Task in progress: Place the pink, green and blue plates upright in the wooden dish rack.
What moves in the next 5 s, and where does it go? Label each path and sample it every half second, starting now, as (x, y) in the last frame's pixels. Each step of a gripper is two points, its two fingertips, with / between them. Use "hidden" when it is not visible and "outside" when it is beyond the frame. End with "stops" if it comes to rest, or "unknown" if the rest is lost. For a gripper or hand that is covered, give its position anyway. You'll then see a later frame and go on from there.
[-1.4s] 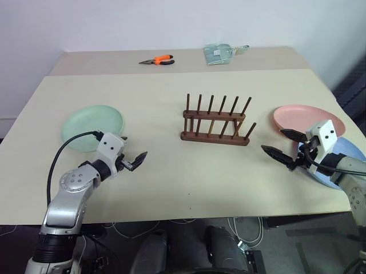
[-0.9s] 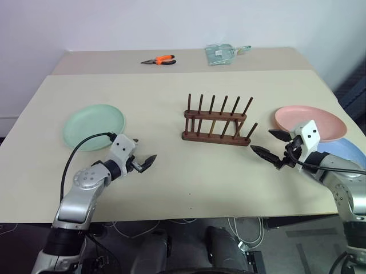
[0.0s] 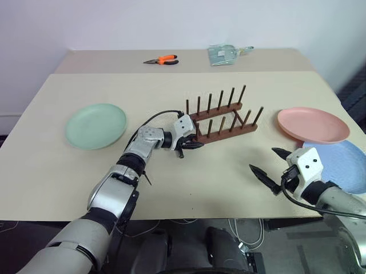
wooden dish rack: (222, 119) (226, 127) (230, 136) (231, 138) (229, 130) (227, 122) (225, 116) stops
pink plate: (314, 125) (312, 125) (310, 125) (309, 124) (310, 124) (311, 123) (319, 115) (296, 100) (274, 86) (263, 91) (263, 93)
green plate: (95, 127) (95, 127) (95, 127) (95, 127) (95, 127) (95, 127) (95, 127) (95, 127) (95, 127) (101, 124) (115, 114)
left gripper: (197, 135)/(205, 144) (201, 145)/(207, 152) (205, 154)/(209, 160) (208, 158)/(210, 161) (207, 153)/(209, 156) (205, 149)/(207, 151) (204, 145)/(206, 147) (200, 144)/(202, 146) (197, 143)/(199, 145) (181, 136)/(185, 141) (150, 123)/(154, 127)
right gripper: (249, 164)/(271, 148) (250, 165)/(266, 154) (252, 166)/(262, 159) (250, 159)/(254, 157) (269, 151)/(273, 147) (289, 142)/(291, 137) (303, 134)/(306, 128) (287, 108)/(291, 104) (271, 82)/(276, 79) (252, 79)/(268, 73) (224, 104)/(238, 87)

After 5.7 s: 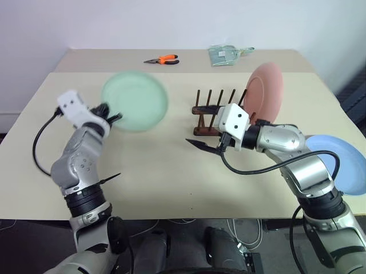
green plate: (134, 101) (175, 75) (207, 66) (230, 68) (234, 85) (237, 96) (235, 95) (233, 95) stops
blue plate: (337, 164) (336, 163) (335, 163) (334, 162) (337, 164) (340, 157) (344, 121) (318, 78) (198, 39) (203, 70) (206, 95)
left gripper: (106, 104)/(110, 107) (134, 97)/(141, 103) (153, 116)/(164, 125) (179, 138)/(192, 152) (185, 143)/(197, 157) (191, 145)/(202, 161) (194, 145)/(205, 161) (195, 144)/(205, 160) (186, 140)/(197, 154) (183, 140)/(194, 154) (174, 140)/(185, 153)
right gripper: (185, 139)/(196, 108) (196, 111)/(204, 89) (212, 84)/(219, 75) (232, 67)/(240, 65) (268, 54)/(286, 45) (308, 73)/(338, 61) (319, 87)/(335, 78) (304, 79)/(309, 74) (197, 0)/(204, 0) (209, 15)/(219, 14) (228, 46)/(240, 44)

